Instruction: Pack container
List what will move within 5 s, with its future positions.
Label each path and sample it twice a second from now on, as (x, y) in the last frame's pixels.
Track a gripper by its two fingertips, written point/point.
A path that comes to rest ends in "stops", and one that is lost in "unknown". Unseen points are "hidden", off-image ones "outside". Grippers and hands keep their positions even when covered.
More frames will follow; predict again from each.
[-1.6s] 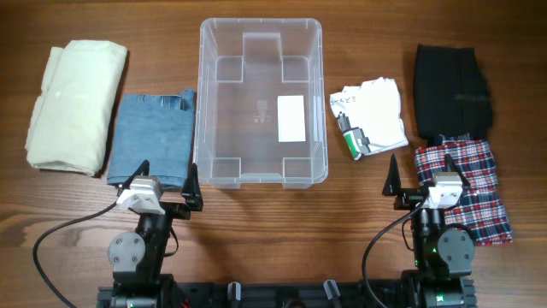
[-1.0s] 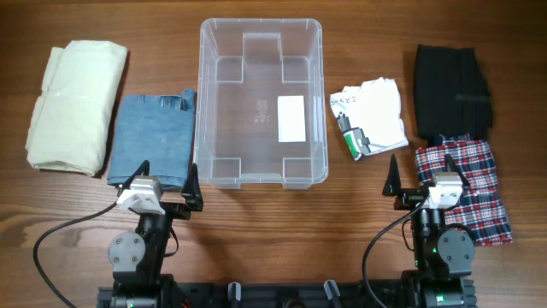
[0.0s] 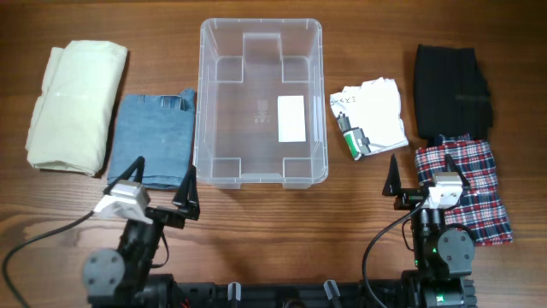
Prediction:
robot's left gripper: (141, 158)/(189, 166) (116, 119)/(173, 124) (74, 90)/(143, 92) (19, 100)/(82, 76) outside/(21, 88) outside/(24, 97) (9, 128)/(44, 108) (32, 138)/(63, 119) (58, 146)/(78, 127) (24, 126)/(53, 104) (14, 120)/(49, 104)

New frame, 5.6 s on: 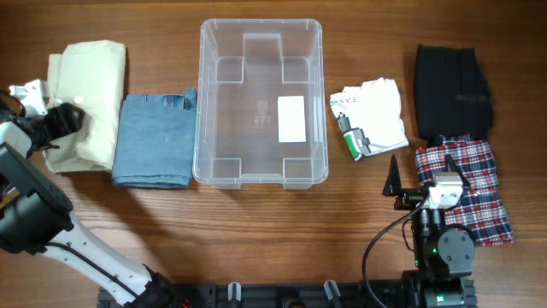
folded cream cloth: (85, 106) (68, 93) (52, 79) (104, 46) (219, 48) (268, 68) (269, 80) (271, 95) (268, 105) (265, 109) (264, 110)
robot's left gripper: (58, 119)/(84, 111) (66, 115)/(67, 115) (27, 84)/(29, 84) (63, 16)/(65, 15) (227, 11)/(228, 12) (251, 49)/(252, 49) (260, 65)/(261, 64) (272, 86)/(273, 86) (244, 105)/(270, 96) (229, 112)/(257, 106) (238, 110)/(238, 110)

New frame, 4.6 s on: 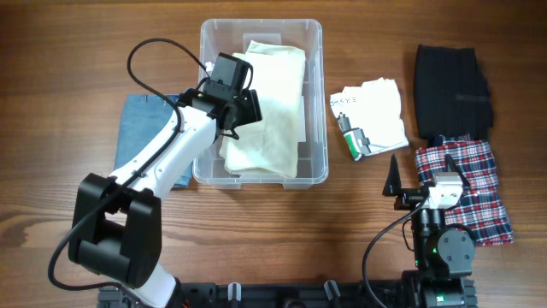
robot's left gripper: (227, 113)/(254, 107) (238, 111)/(238, 111) (239, 126)/(239, 126) (245, 136)/(245, 136) (229, 100)/(242, 98) (107, 131)/(133, 109) (91, 165)/(117, 126) (110, 187)/(128, 148) (125, 197)/(140, 160) (126, 194)/(138, 156) (128, 193)/(137, 155)

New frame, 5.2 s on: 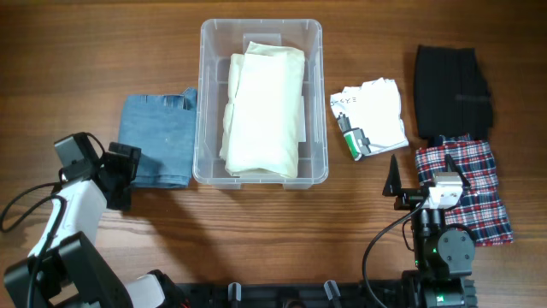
folded blue jeans: (155, 139) (155, 139) (155, 139) (156, 141) (159, 144) (154, 138) (144, 112) (197, 58) (254, 49) (278, 56) (266, 62)
robot's left gripper: (128, 193)/(137, 155) (126, 187)/(134, 150) (127, 184)/(133, 156) (130, 172)/(131, 166) (128, 170)/(129, 166) (116, 155)/(118, 151) (105, 120)/(107, 117) (119, 45)/(122, 43) (237, 32)/(240, 30) (238, 43)/(241, 41) (225, 46)/(229, 44)

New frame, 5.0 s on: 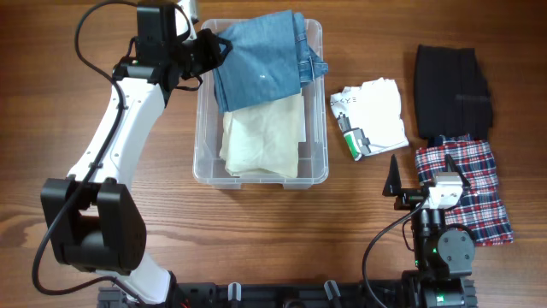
robot's left gripper: (225, 46)/(229, 44) (226, 52)/(230, 50) (215, 44)/(237, 38) (208, 28)/(235, 22) (230, 7)/(231, 7) (247, 21)/(247, 21) (249, 48)/(249, 48) (254, 48)/(254, 48) (283, 25)/(283, 25) (291, 47)/(291, 47) (292, 49)/(292, 49)

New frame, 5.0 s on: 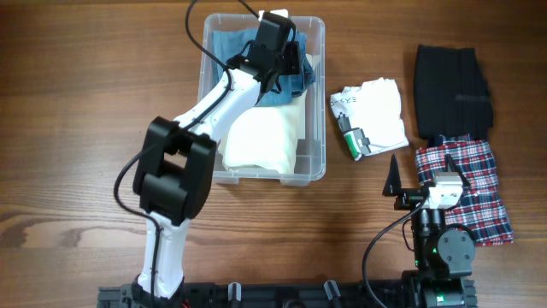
folded blue jeans: (262, 66) (262, 67) (262, 68) (262, 68) (262, 68) (262, 68) (261, 70) (259, 77) stops
robot's left gripper: (292, 49)/(292, 49) (255, 16)/(255, 16) (243, 43)/(243, 43) (237, 31)/(237, 31) (220, 111)/(220, 111) (224, 151)/(224, 151) (243, 172)/(243, 172) (256, 178)/(256, 178) (179, 114)/(191, 108) (90, 136)/(124, 99) (91, 136)/(124, 99)

